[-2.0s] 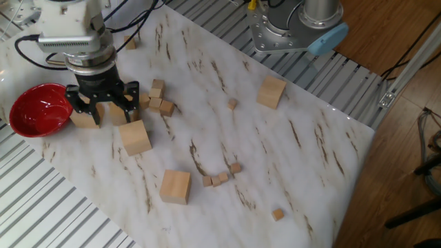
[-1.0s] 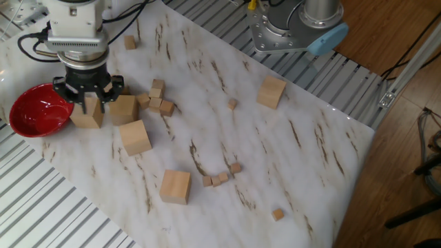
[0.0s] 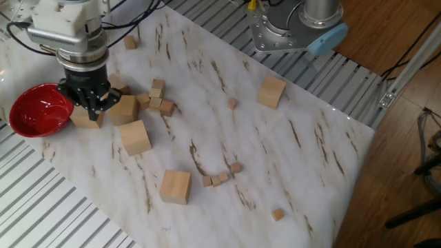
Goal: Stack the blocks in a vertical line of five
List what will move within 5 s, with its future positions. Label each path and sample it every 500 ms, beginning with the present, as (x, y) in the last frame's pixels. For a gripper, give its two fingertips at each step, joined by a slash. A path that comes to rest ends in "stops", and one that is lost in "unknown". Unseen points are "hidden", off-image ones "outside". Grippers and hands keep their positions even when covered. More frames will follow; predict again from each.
gripper: (97, 118)/(96, 117) (97, 120)/(96, 120) (90, 122)/(90, 121) (74, 118)/(72, 118) (83, 120)/(73, 120) (82, 111)/(73, 115) (57, 108)/(47, 119) (79, 109)/(57, 128) (79, 100)/(58, 126) (88, 101)/(72, 128) (90, 90)/(75, 117)

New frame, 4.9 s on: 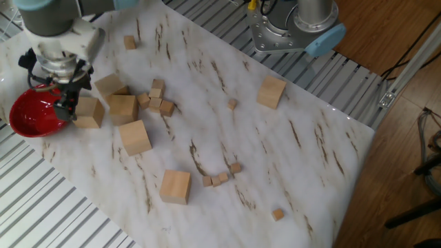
large wooden cube: (87, 112) (87, 112) (88, 112) (89, 113) (88, 116) (90, 115) (82, 113) (83, 115) (96, 120) (107, 120) (111, 118)
gripper: (89, 91)/(75, 118) (92, 92)/(77, 118) (90, 94)/(74, 120) (90, 98)/(74, 124) (89, 111)/(80, 124) (90, 111)/(82, 119) (76, 109)/(75, 110) (79, 111)/(79, 111) (99, 117)/(99, 117) (111, 117)/(110, 117) (115, 115)/(114, 115)

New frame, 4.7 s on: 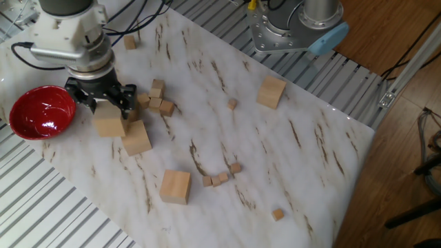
large wooden cube: (110, 118) (112, 118) (107, 116) (116, 118) (120, 119) (124, 120) (129, 122) stops
gripper: (113, 116)/(113, 116) (114, 114)/(114, 114) (108, 112)/(108, 112) (117, 115)/(117, 115) (119, 112)/(119, 112) (127, 117)/(126, 117) (131, 116)/(130, 115) (131, 115)/(131, 115) (130, 119)/(129, 119) stops

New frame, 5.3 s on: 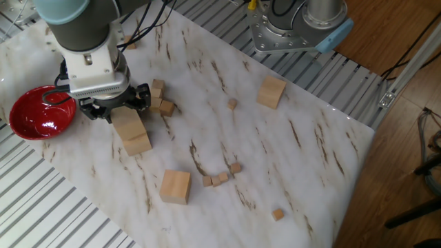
gripper: (127, 117)/(126, 117) (130, 117)/(130, 117) (133, 117)/(132, 118) (133, 117)/(133, 117) (132, 117)/(132, 117) (132, 119)/(131, 119) (131, 120)/(131, 120) (131, 120)/(130, 120) (131, 121)/(130, 121) stops

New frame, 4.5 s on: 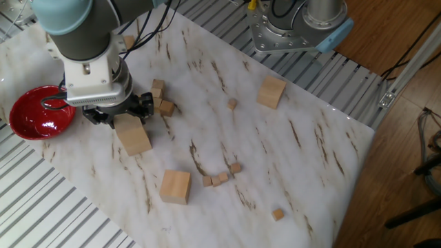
gripper: (132, 123)/(128, 124) (134, 123)/(127, 125) (134, 121)/(127, 122) (134, 123)/(124, 124) (133, 121)/(122, 122) (135, 122)/(120, 124) (137, 124)/(119, 126) (137, 122)/(118, 124) (139, 120)/(119, 122) (140, 120)/(117, 123) (139, 120)/(114, 124)

